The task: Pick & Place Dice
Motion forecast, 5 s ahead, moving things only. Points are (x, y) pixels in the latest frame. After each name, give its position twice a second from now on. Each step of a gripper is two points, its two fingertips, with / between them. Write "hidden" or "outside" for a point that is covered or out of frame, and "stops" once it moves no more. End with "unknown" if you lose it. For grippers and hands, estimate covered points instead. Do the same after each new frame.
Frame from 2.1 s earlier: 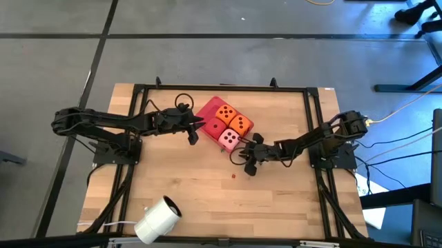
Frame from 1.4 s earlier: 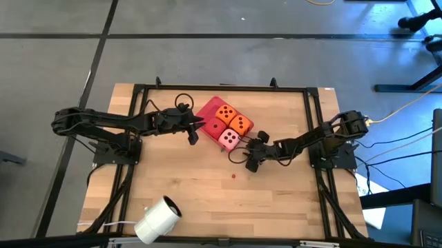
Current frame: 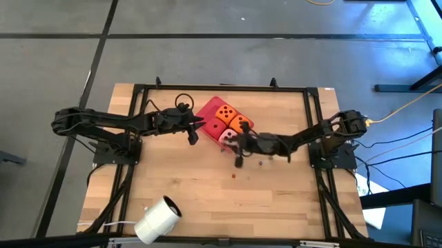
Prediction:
small dark die: (225, 140) hidden hidden hidden hidden (204, 125) stops
robot's left gripper: (204, 119)/(206, 122) (197, 108)/(199, 111) (193, 108)/(195, 109) (194, 108)/(195, 109) (194, 108)/(195, 109) (195, 109)/(196, 110) (195, 109)/(196, 110) (197, 112)/(197, 113) (203, 126)/(203, 128) (216, 143)/(216, 145) (228, 157)/(228, 161)
robot's right gripper: (221, 143)/(222, 140) (209, 114)/(211, 111) (206, 115)/(207, 111) (206, 119)/(209, 113) (210, 120)/(213, 114) (211, 123)/(213, 117) (212, 125)/(214, 119) (228, 118)/(231, 111) (250, 141)/(251, 133) (255, 160)/(255, 153) (252, 160)/(253, 152)

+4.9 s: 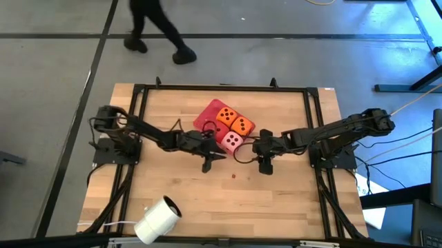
robot's left gripper: (226, 154)/(226, 157) (225, 149)/(225, 154) (224, 149)/(225, 154) (223, 150)/(224, 153) (221, 150)/(221, 151) (208, 122)/(209, 124) (204, 116)/(205, 118) (206, 114)/(208, 119) (206, 113)/(208, 117) (207, 119)/(209, 123) (207, 119)/(209, 123)
robot's right gripper: (253, 160)/(253, 152) (252, 160)/(253, 152) (252, 159)/(253, 152) (252, 159)/(253, 152) (252, 159)/(253, 152) (251, 159)/(252, 152) (251, 159)/(251, 152) (251, 159)/(251, 152) (253, 162)/(253, 154) (256, 168)/(256, 161) (260, 165)/(262, 158)

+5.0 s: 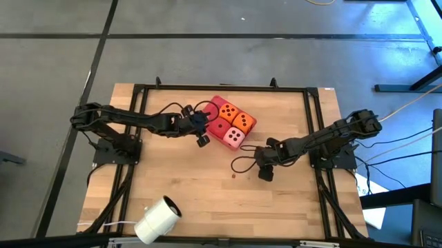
robot's left gripper: (207, 119)/(209, 123) (207, 120)/(209, 123) (207, 119)/(209, 123) (207, 119)/(209, 123) (201, 115)/(203, 119) (197, 109)/(200, 113) stops
robot's right gripper: (260, 165)/(262, 158) (262, 165)/(264, 158) (261, 164)/(263, 159) (259, 163)/(260, 160) (241, 158)/(242, 155) (223, 114)/(224, 112) (212, 109)/(213, 107) (212, 112)/(214, 107) (212, 122)/(214, 115) (215, 127)/(218, 119) (216, 132)/(219, 124)

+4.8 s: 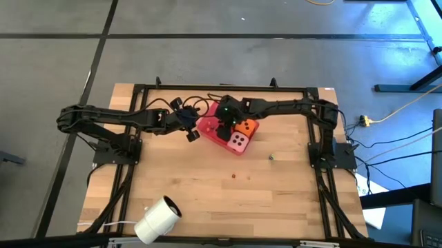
robot's left gripper: (197, 111)/(199, 115) (197, 111)/(199, 115) (197, 114)/(199, 118) (202, 127)/(203, 132) (215, 145)/(216, 149) (234, 173)/(233, 177) (237, 175)/(236, 179) (236, 174)/(235, 178) (235, 174)/(234, 178) (235, 174)/(235, 176) (223, 140)/(224, 142)
robot's right gripper: (216, 132)/(219, 124) (220, 131)/(222, 123) (244, 141)/(247, 132) (270, 159)/(270, 148) (268, 164)/(269, 154) (269, 165)/(269, 155) (269, 165)/(269, 155) (269, 165)/(269, 155) (269, 165)/(269, 155) (269, 165)/(269, 155) (262, 159)/(263, 150)

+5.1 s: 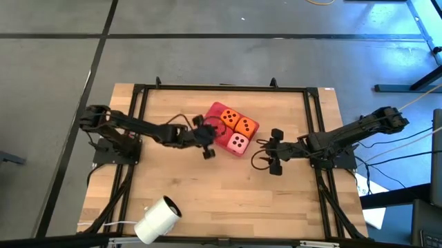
robot's left gripper: (218, 132)/(219, 134) (208, 120)/(209, 122) (211, 122)/(212, 125) (209, 118)/(212, 122) (210, 116)/(212, 120) (212, 120)/(214, 124) (212, 120)/(214, 124) (213, 120)/(215, 123) (213, 120)/(215, 123) (214, 120)/(216, 123) (204, 111)/(206, 114)
robot's right gripper: (260, 158)/(261, 148) (259, 158)/(260, 148) (254, 158)/(255, 148) (260, 154)/(262, 144) (271, 157)/(274, 149) (273, 161)/(276, 152) (272, 158)/(274, 150) (272, 158)/(274, 154) (269, 162)/(270, 160) (238, 163)/(237, 160) (220, 125)/(221, 123)

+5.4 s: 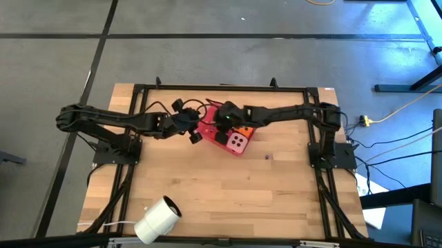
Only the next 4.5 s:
robot's left gripper: (201, 112)/(203, 115) (200, 113)/(202, 116) (200, 113)/(202, 116) (199, 120)/(201, 123) (201, 124)/(202, 127) stops
robot's right gripper: (213, 126)/(214, 123) (214, 130)/(216, 124) (218, 127)/(220, 121) (247, 137)/(247, 130) (264, 161)/(265, 155) (267, 157)/(268, 150) (267, 159)/(269, 154) (265, 159)/(267, 154) (266, 157)/(267, 156) (255, 158)/(255, 156)

